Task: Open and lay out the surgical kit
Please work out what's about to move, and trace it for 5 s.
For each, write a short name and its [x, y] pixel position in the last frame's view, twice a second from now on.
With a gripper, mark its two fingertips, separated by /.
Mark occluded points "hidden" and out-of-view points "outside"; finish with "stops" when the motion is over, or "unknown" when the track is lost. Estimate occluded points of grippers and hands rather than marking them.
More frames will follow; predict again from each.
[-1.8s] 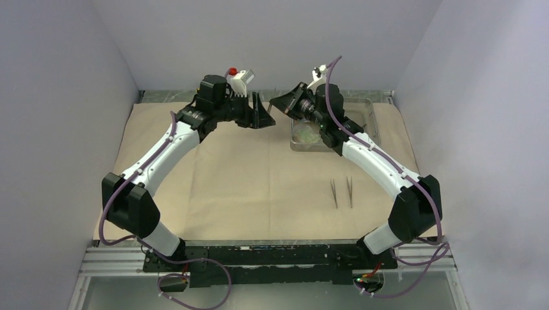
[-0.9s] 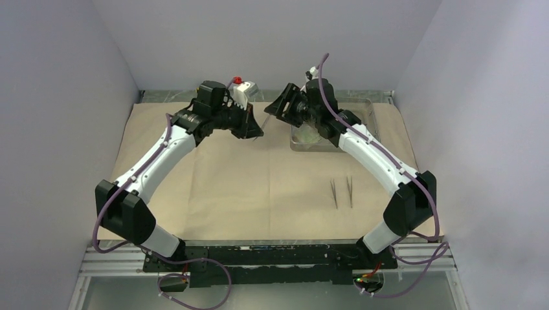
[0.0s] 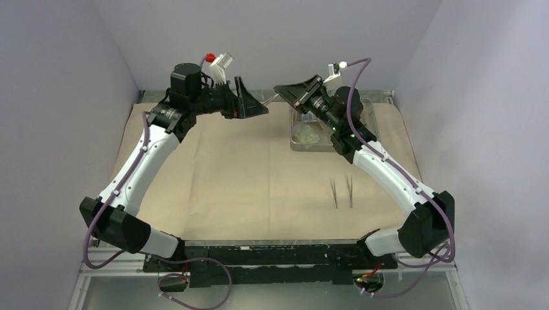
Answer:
metal tweezers: [269, 101] [264, 98] [259, 96] [252, 107] [247, 134] hidden hidden hidden hidden [293, 178] [311, 186]
robot's left gripper: [254, 109]/[267, 109] [253, 101]/[255, 97] [251, 105]/[252, 104] [245, 112]/[245, 112] [237, 140]/[237, 140] [237, 148]/[237, 148] [236, 149]/[236, 149] [230, 147]/[239, 147] [216, 133]/[236, 133] [195, 136]/[219, 133] [196, 136]/[220, 133]
robot's right gripper: [275, 88]/[276, 88] [274, 79]/[274, 79] [269, 81]/[269, 81] [264, 93]/[276, 93] [269, 125]/[279, 109] [240, 154]/[244, 135] [242, 150]/[243, 137] [243, 145]/[243, 145] [254, 152]/[255, 152] [298, 179]/[298, 179] [321, 186]/[321, 186]

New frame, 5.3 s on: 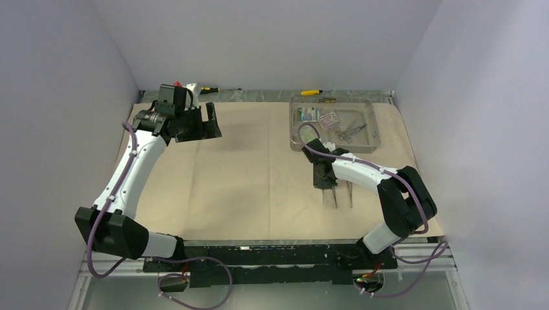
robot's left gripper: [197, 137]/[221, 134] [196, 137]/[221, 134] [196, 137]/[220, 134] [193, 132]/[218, 128] [198, 124]/[222, 120] [205, 117]/[228, 113] stops
robot's right gripper: [323, 187]/[323, 187] [321, 189]/[326, 189] [316, 175]/[327, 175] [333, 121]/[346, 125] [333, 117]/[344, 120] [342, 112]/[351, 115] [357, 127]/[362, 130] [355, 128]/[360, 131] [355, 126]/[361, 129] [360, 124]/[365, 126] [357, 128]/[362, 130]

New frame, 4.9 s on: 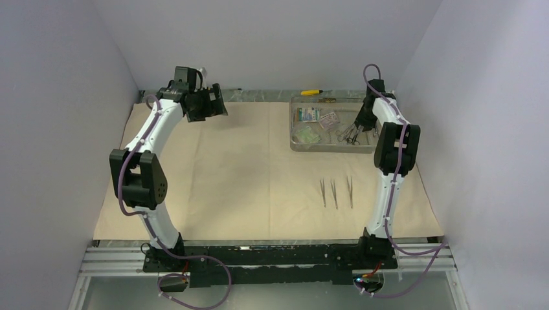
surgical scissors: [357, 134] [357, 134] [357, 134] [358, 134] [355, 126] [351, 118] [330, 136] [307, 174] [300, 192] stops
robot's left gripper: [206, 119]/[227, 113] [208, 118]/[228, 112] [207, 118]/[228, 112] [209, 118]/[229, 112] [216, 116]/[234, 110] [230, 117]/[246, 110] [229, 129]/[246, 122] [212, 145]/[232, 139] [208, 150]/[229, 144] [207, 151]/[228, 145] [204, 147]/[226, 141]
robot's right gripper: [358, 128]/[363, 131] [356, 128]/[363, 130] [358, 129]/[363, 131] [360, 129]/[361, 129] [361, 121]/[362, 121] [357, 113]/[357, 114] [339, 114]/[340, 115] [307, 167]/[308, 167] [297, 187]/[298, 187] [296, 184]/[300, 184] [298, 153]/[309, 154]

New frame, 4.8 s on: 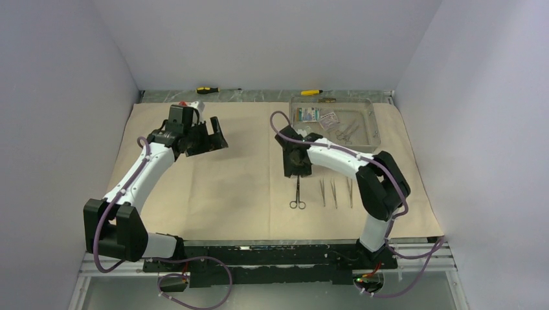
ring-handled forceps: [350, 134] hidden [350, 134] [350, 134] [350, 134] [350, 135] [351, 135] [351, 135] [352, 135] [351, 129] [348, 121]
robot's left gripper: [205, 150]/[227, 145] [204, 138]/[226, 133] [208, 134]/[229, 129] [209, 134]/[230, 128] [210, 135]/[230, 128] stops
robot's right gripper: [291, 175]/[302, 175] [339, 128]/[347, 131] [349, 128]/[354, 130] [356, 126]/[361, 128] [354, 127]/[358, 129] [356, 130]/[356, 130] [354, 130]/[358, 131] [354, 132]/[356, 133] [355, 132]/[356, 132] [357, 114]/[358, 114] [355, 111]/[355, 112]

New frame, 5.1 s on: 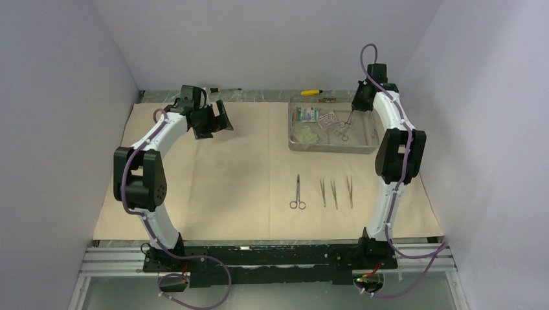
ring-handled forceps: [347, 119] [308, 130] [277, 169] [273, 188] [275, 192] stops
robot's left gripper: [213, 136]/[233, 128] [205, 139]/[225, 132] [191, 155]/[214, 147] [190, 159]/[212, 151] [189, 161]/[212, 153] [187, 160]/[210, 152] [192, 146]/[214, 138] [201, 134]/[222, 127] [203, 130]/[224, 123] stops
robot's right gripper: [353, 108]/[354, 108] [313, 107]/[314, 107] [276, 162]/[277, 162] [275, 177]/[275, 177] [276, 183]/[277, 183] [270, 165]/[279, 165] [339, 115]/[349, 119] [348, 116]/[355, 118] [347, 119]/[354, 121] [350, 123]/[354, 125] [353, 124]/[353, 124]

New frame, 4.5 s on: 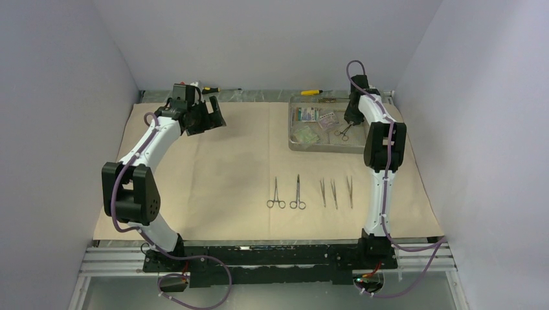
ring-handled forceps: [346, 130] [350, 130] [353, 131] [353, 132] [353, 132] [353, 131] [354, 124] [350, 120] [310, 147] [270, 175] [256, 191]
robot's left gripper: [204, 130]/[225, 124] [205, 130]/[225, 124] [205, 130]/[225, 124] [205, 130]/[226, 124] [205, 131]/[226, 124] [205, 131]/[226, 124] [206, 131]/[226, 124] [206, 131]/[226, 125] [199, 138]/[220, 132] [183, 149]/[206, 141] [179, 163]/[203, 154]
robot's right gripper: [350, 123]/[354, 125] [353, 124]/[353, 124] [356, 114]/[356, 114] [354, 114]/[358, 115] [354, 126]/[358, 127] [356, 127]/[357, 128] [358, 126]/[358, 126] [360, 107]/[360, 107] [309, 111]/[309, 111] [260, 157]/[260, 157] [256, 181]/[256, 181]

